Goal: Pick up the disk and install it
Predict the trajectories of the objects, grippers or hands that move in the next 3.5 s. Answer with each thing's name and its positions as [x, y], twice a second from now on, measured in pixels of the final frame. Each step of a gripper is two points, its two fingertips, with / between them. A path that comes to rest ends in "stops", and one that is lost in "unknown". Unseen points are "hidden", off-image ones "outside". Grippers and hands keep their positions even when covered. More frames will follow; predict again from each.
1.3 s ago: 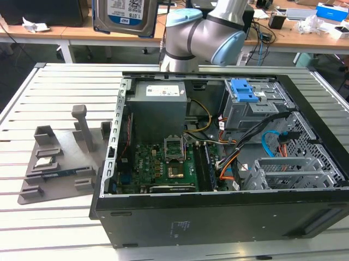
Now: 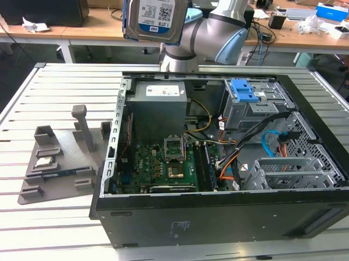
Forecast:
hard disk in blue caddy: [156, 10] [163, 14] [170, 17] [177, 21] [183, 25] [187, 29] [190, 33] [193, 36]
gripper: outside outside outside outside outside/[188, 1] [188, 4]/[191, 9] [191, 10]/[194, 16] [192, 15]/[195, 20]

